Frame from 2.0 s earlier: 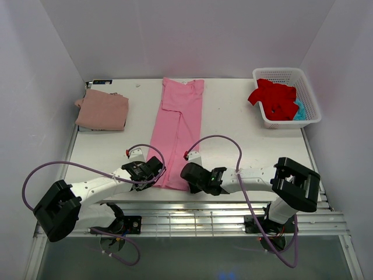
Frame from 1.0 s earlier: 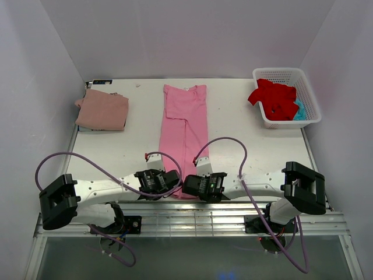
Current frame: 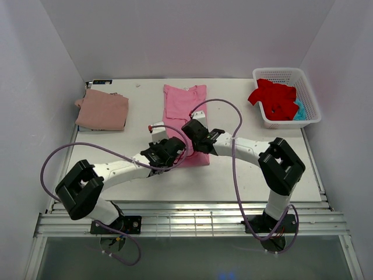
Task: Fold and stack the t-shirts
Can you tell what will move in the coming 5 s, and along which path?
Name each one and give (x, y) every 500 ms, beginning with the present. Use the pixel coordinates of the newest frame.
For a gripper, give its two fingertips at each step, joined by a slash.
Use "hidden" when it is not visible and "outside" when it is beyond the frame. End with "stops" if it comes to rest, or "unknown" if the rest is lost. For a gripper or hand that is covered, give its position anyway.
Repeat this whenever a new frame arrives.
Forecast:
pink t-shirt: (186, 127) (186, 124) (186, 122) (186, 120) (186, 119) (186, 118) (186, 117) (187, 118) (188, 123) (188, 128) (188, 128)
robot's left gripper: (165, 148)/(165, 148) (166, 142)/(166, 142) (167, 130)/(167, 130) (166, 130)/(166, 130) (167, 120)/(172, 118) (168, 107)/(168, 107) (187, 143)/(187, 143) (188, 146)/(188, 146) (191, 153)/(191, 153) (190, 159)/(190, 159) (168, 156)/(185, 155)
robot's right gripper: (200, 144)/(200, 144) (205, 134)/(205, 134) (205, 127)/(205, 127) (207, 124)/(207, 124) (202, 116)/(209, 114) (208, 106)/(211, 106) (196, 131)/(196, 131) (188, 125)/(188, 125) (187, 123)/(187, 123) (197, 118)/(203, 116) (207, 153)/(217, 150)

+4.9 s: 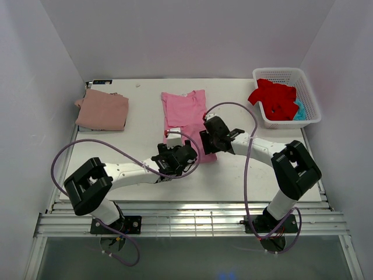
pink t-shirt: (188, 128) (188, 128) (188, 128) (188, 128) (191, 133) (199, 151) (200, 149) (201, 139) (202, 135) (202, 133) (202, 132)
robot's left gripper: (170, 155)/(187, 153) (156, 161)/(173, 158) (158, 165)/(174, 162) (165, 162)/(171, 161) (170, 163)/(170, 163) (174, 184)/(174, 184) (175, 172)/(175, 172) (173, 151)/(173, 151) (180, 134)/(180, 134) (181, 121)/(181, 121) (183, 120)/(183, 120)
robot's right gripper: (206, 149)/(215, 146) (210, 156)/(220, 154) (209, 156)/(219, 154) (210, 156)/(213, 155) (210, 161)/(210, 161) (216, 188)/(216, 188) (216, 173)/(216, 173) (220, 150)/(220, 150) (224, 140)/(224, 140) (224, 126)/(224, 126) (223, 124)/(223, 124)

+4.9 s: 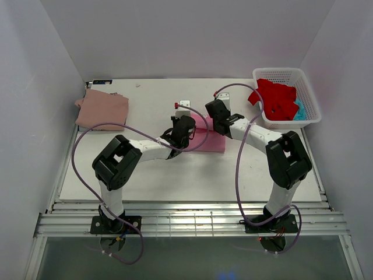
pink t-shirt: (202, 132) (202, 130) (202, 128) (202, 128) (202, 128) (202, 128) (203, 128) (203, 129) (187, 123) (157, 112) (123, 94)
robot's left gripper: (183, 120)/(183, 120) (175, 102)/(192, 101) (182, 118)/(186, 118) (167, 118)/(180, 117) (172, 127)/(183, 126) (182, 128)/(191, 127) (195, 128)/(204, 127) (198, 129)/(200, 129) (177, 125)/(179, 125) (145, 110)/(148, 110) (119, 86)/(121, 86)
robot's right gripper: (223, 125)/(223, 125) (220, 110)/(235, 109) (219, 118)/(219, 118) (209, 133)/(209, 133) (210, 133)/(210, 133) (210, 133)/(210, 133) (209, 133)/(209, 133) (209, 133)/(209, 133) (210, 131)/(222, 130) (216, 135)/(229, 133) (215, 137)/(228, 135)

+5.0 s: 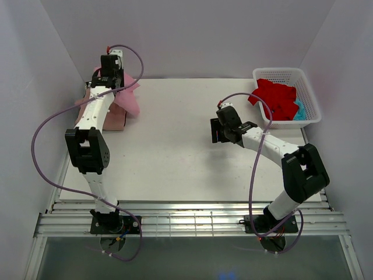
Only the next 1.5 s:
pink t-shirt: (120, 92) (117, 97) (107, 105) (105, 105)
robot's left gripper: (117, 85)/(119, 85) (109, 90)/(112, 90) (93, 104)/(98, 104) (66, 83)/(81, 79)
robot's right gripper: (215, 138)/(228, 136) (215, 141)/(228, 139) (218, 141)/(231, 140) (224, 147)/(237, 145)

